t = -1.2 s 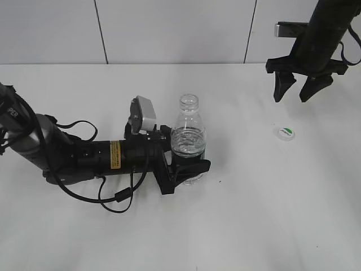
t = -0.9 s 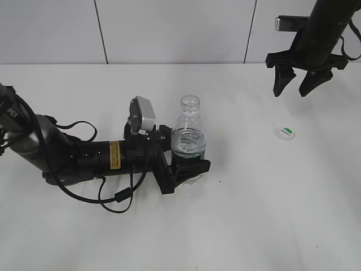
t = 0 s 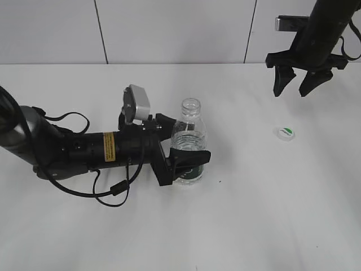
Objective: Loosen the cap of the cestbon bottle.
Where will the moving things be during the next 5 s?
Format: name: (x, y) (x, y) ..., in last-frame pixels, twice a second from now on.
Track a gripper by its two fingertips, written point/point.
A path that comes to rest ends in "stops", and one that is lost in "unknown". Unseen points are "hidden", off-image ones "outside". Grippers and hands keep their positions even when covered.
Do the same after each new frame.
robot's left gripper: (200, 133)/(209, 153) (204, 105)/(214, 127) (206, 71)/(217, 94) outside/(166, 16) (25, 18)/(57, 27) (17, 63)/(51, 67) (3, 81)/(39, 83) (2, 90)/(37, 92) outside/(26, 86) outside outside
robot's right gripper: (277, 95)/(299, 95) (278, 88)/(300, 87) (279, 68)/(301, 68) (279, 50)/(301, 49) (283, 34)/(306, 34) (286, 27)/(309, 27) (309, 25)/(336, 26) outside outside outside outside

